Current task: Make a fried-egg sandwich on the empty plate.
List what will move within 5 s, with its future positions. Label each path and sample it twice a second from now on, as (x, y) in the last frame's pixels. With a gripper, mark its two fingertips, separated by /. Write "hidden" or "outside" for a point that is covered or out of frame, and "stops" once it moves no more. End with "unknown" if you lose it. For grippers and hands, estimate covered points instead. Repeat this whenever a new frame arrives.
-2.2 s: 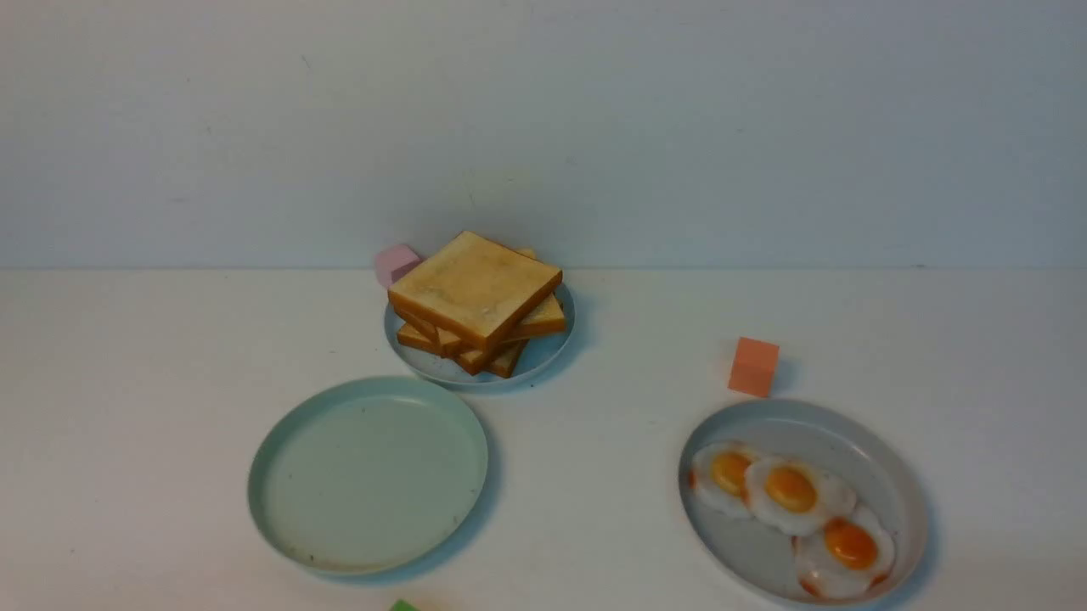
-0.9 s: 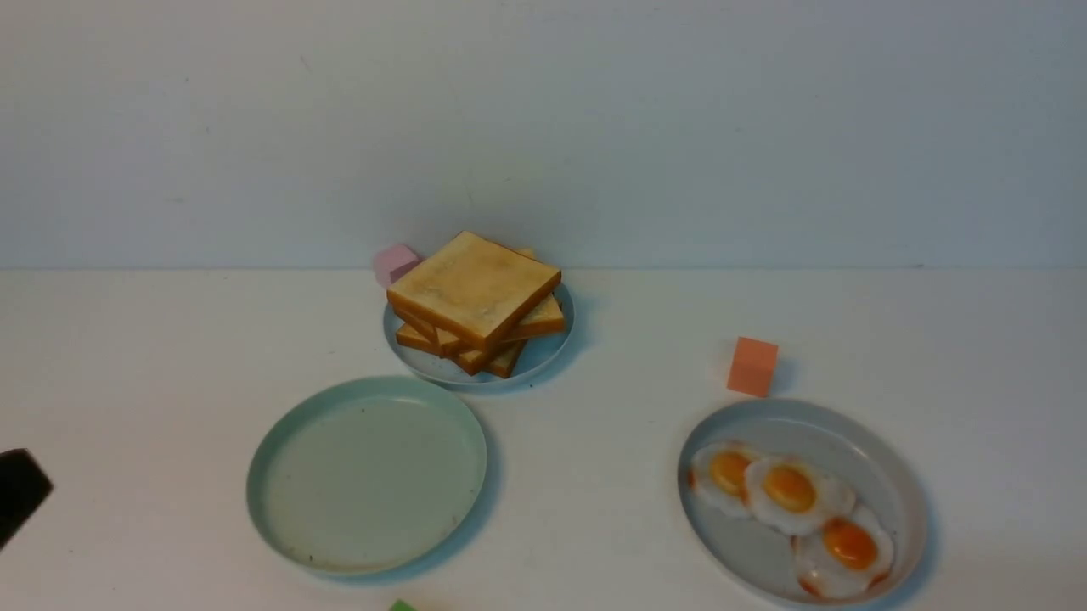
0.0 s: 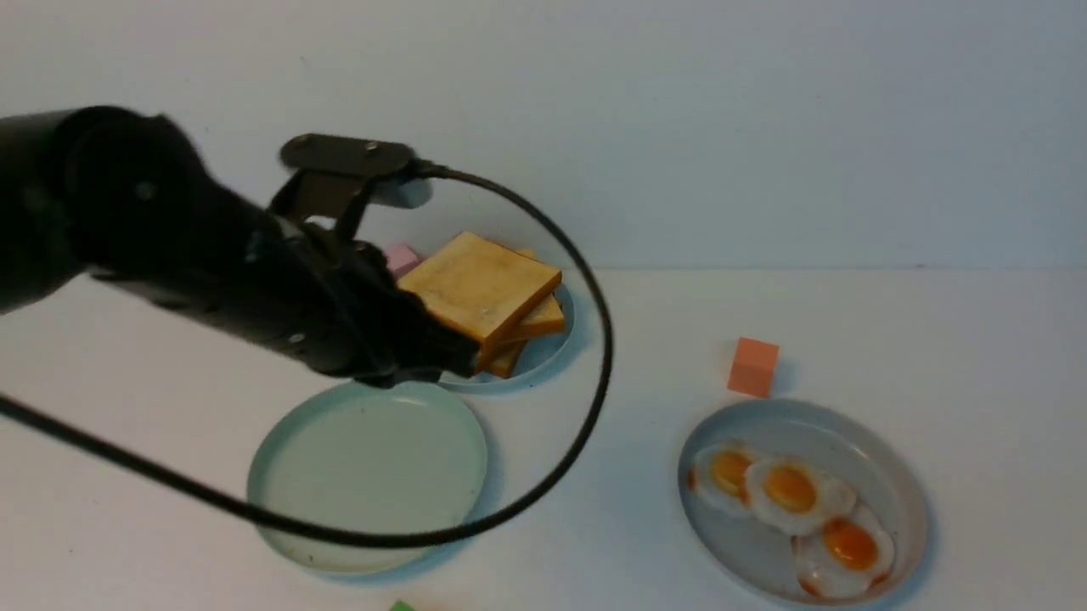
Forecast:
toast slice: (474, 290) (474, 291) (475, 292) (464, 286) (409, 273) (389, 366) (369, 458) (365, 477) stops
robot's left gripper: (433, 366)/(433, 366) (504, 259)/(520, 267) (504, 291)/(545, 315) (517, 294)/(525, 299) (427, 295)/(435, 299) (399, 439)/(405, 445) (397, 454)/(426, 479) (363, 262)/(370, 264) (75, 484)/(76, 484) stops
robot's right gripper: outside outside outside outside outside outside outside (909, 477)/(917, 471) (805, 519)/(843, 479) (767, 532)/(810, 475) (770, 531)/(804, 479)

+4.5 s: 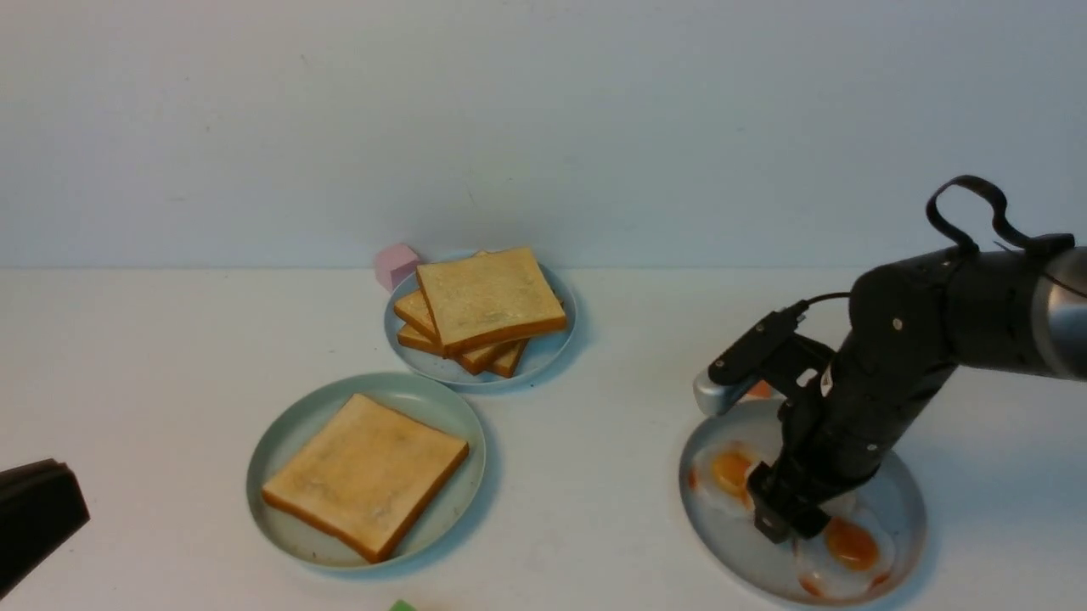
fried egg: (802, 494) (803, 492) (814, 490) (826, 490) (823, 492) (817, 484) (804, 465) (636, 450) (387, 451) (372, 461) (367, 465)
fried egg: (739, 479) (741, 475) (750, 476) (759, 480) (759, 480) (764, 481) (775, 483) (781, 484) (781, 484) hidden (781, 484)
fried egg: (844, 552) (844, 548) (850, 549) (858, 553) (858, 553) (860, 553) (865, 553) (868, 553) (868, 553) hidden (868, 553)
large gray plate: (803, 502) (804, 499) (810, 500) (817, 502) (817, 502) (819, 503) stops
robot's left gripper: (71, 491)/(72, 492) (71, 491)/(71, 491) (74, 494)/(74, 494) (74, 494)/(74, 494) (74, 495)/(75, 495) (76, 499)/(76, 499) (76, 499)/(76, 499) (58, 497)/(58, 497) (2, 516)/(2, 516) (0, 516)/(1, 516) (112, 549)/(112, 549)
robot's right gripper: (767, 532)/(810, 475) (770, 531)/(804, 479) (779, 524)/(813, 475) (788, 523)/(823, 474) (774, 534)/(817, 473) (785, 531)/(819, 481) (813, 501)/(850, 450) (529, 429)/(573, 369) (335, 475)/(375, 419) (331, 488)/(383, 419) (420, 372)/(461, 316)

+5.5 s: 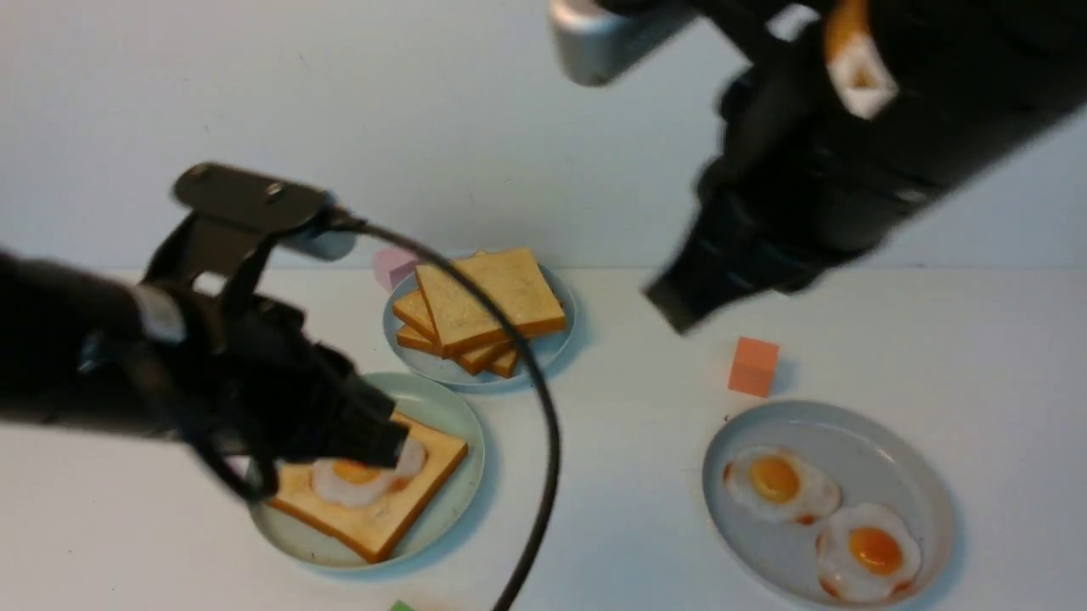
toast slice: (489, 302) (489, 302) (490, 301) (489, 295) (469, 311) (428, 362) (387, 412) (363, 450) (365, 460) stops
robot's left gripper: (376, 419)/(377, 419) (477, 307)/(477, 307) (456, 309)/(482, 343) (468, 331)/(475, 341) (468, 280)/(469, 281) (398, 385)/(399, 385) (356, 462)/(357, 462) (358, 481)/(381, 496) (366, 360)/(391, 370) (105, 518)/(106, 518) outside
robot's right gripper: (716, 264)/(716, 264) (1041, 463)/(1043, 461) (1041, 456)/(1044, 453) (1041, 457)/(1044, 454) (1039, 460)/(1043, 456) (1029, 427)/(1035, 422) (1008, 333)/(1014, 327) (1010, 330)/(1016, 324) outside outside outside

